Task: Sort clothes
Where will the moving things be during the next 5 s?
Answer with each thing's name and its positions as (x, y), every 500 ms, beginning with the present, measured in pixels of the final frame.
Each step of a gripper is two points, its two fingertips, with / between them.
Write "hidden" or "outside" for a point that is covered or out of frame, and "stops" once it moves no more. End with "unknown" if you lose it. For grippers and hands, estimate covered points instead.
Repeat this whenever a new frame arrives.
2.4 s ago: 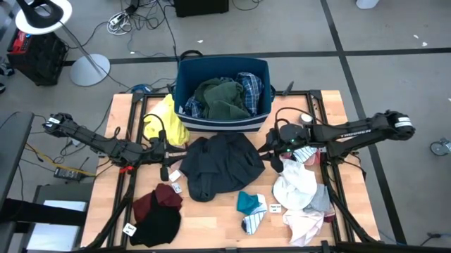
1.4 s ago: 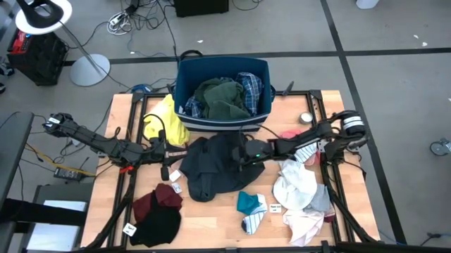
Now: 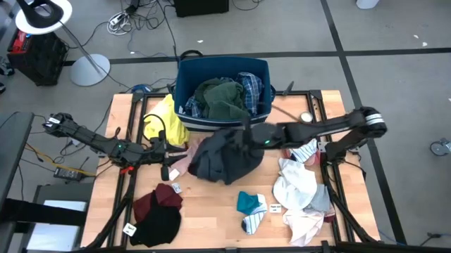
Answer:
dark navy garment: (225, 155) (226, 136) (230, 112) (238, 68) (226, 41) (221, 66) (216, 90) (214, 100) stops
robot's right gripper: (224, 142)/(224, 142) (228, 122)/(228, 121) (238, 81)/(238, 80) (258, 22)/(258, 21) outside (204, 46)/(205, 46) (209, 93)/(209, 92) (208, 110)/(209, 108) (214, 101)/(217, 93) (241, 91)/(243, 83) (269, 109)/(271, 99)

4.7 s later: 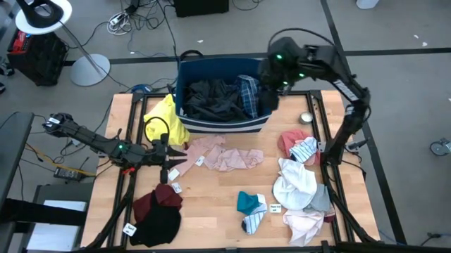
light pink underwear: (233, 159) (233, 159) (233, 159) (229, 160) (225, 160) (235, 153) (230, 119) (232, 101) (233, 94) (241, 98) (241, 98)
robot's left gripper: (187, 155)/(187, 160) (187, 155)/(187, 159) (187, 155)/(187, 159) (187, 155)/(187, 159) (187, 155)/(187, 159) (187, 155)/(187, 159) (187, 154)/(187, 159) (187, 154)/(187, 159) (187, 154)/(187, 158) (185, 144)/(186, 149) (180, 137)/(181, 140)
robot's right gripper: (255, 97)/(258, 87) (276, 121)/(278, 110) (261, 162)/(262, 152) (244, 166)/(245, 157) (242, 165)/(242, 164) (243, 149)/(243, 148) (241, 112)/(241, 112) (249, 72)/(249, 72) (236, 83)/(238, 80) (257, 91)/(259, 84) (273, 114)/(275, 108)

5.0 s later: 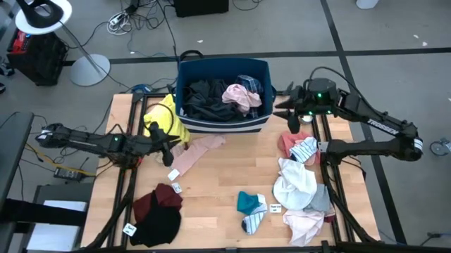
yellow shirt: (166, 122) (166, 122) (166, 122) (166, 122) (166, 122) (166, 121) (165, 115) (164, 98) (175, 69) (197, 49) (215, 52)
robot's left gripper: (180, 137)/(181, 140) (170, 126)/(173, 129) (165, 122)/(172, 128) (161, 121)/(169, 126) (167, 125)/(174, 128) (172, 127)/(172, 128) (164, 108)/(164, 108) (156, 77)/(156, 77) (166, 43)/(166, 43) outside outside
robot's right gripper: (273, 114)/(275, 108) (282, 132)/(283, 127) (279, 148)/(279, 143) (273, 153)/(273, 148) (273, 155)/(273, 150) (272, 156)/(272, 151) (269, 155)/(270, 150) (266, 157)/(267, 151) stops

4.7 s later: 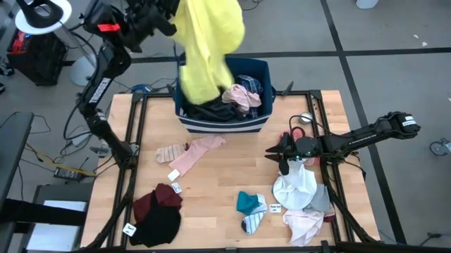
yellow shirt: (208, 44) (220, 58) (213, 86) (211, 101) stops
robot's left gripper: outside (195, 1)/(195, 1) (205, 55)/(205, 55) (213, 98)/(214, 98) (211, 107)/(212, 108) (218, 95)/(222, 99) (208, 85)/(212, 90) (177, 107)/(181, 113) (173, 139)/(178, 144) (170, 148)/(174, 151) (173, 154)/(173, 154)

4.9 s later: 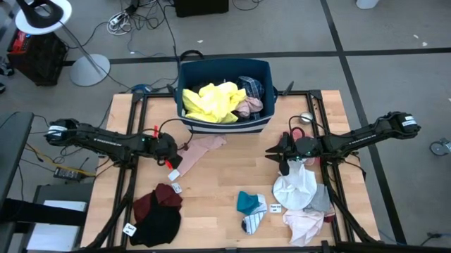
beige striped sock: (173, 151) (176, 137) (185, 113) (202, 82) (205, 81) (205, 79) stops
pink sock: (196, 154) (196, 154) (197, 154) (197, 154) (197, 154) (197, 154) (197, 154) (199, 153) (202, 153) (217, 143) (218, 107)
robot's left gripper: (172, 154)/(173, 154) (173, 145)/(174, 145) (182, 105)/(182, 105) (201, 79)/(202, 79) (204, 78)/(208, 82) (197, 101)/(200, 106) (185, 133)/(189, 138) (192, 147)/(196, 151) (194, 154)/(194, 154) (219, 146)/(219, 147) (213, 74)/(213, 74)

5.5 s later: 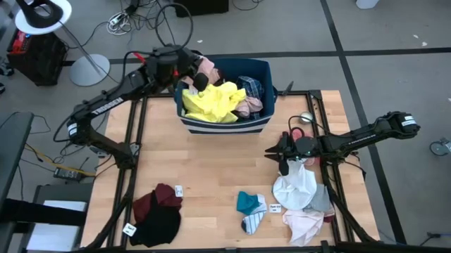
pink sock: (203, 72) (202, 75) (204, 91) stops
blue and white striped sock: (304, 150) (304, 150) (304, 150) (304, 150) (304, 150) (304, 150) (304, 150) (300, 145) (291, 132) (260, 94) hidden
robot's left gripper: (200, 58)/(201, 58) (201, 64)/(205, 68) (195, 77)/(200, 82) (196, 88)/(200, 94) (189, 119)/(191, 126) (183, 139)/(184, 145) (186, 147)/(187, 153) stops
robot's right gripper: (264, 156)/(265, 151) (264, 156)/(265, 151) (264, 155)/(264, 151) (264, 154)/(264, 149) (268, 148)/(269, 144) (297, 136)/(298, 135) (299, 147)/(303, 144) (291, 152)/(295, 148) (287, 129)/(287, 129) (263, 88)/(263, 88) (231, 81)/(232, 80)

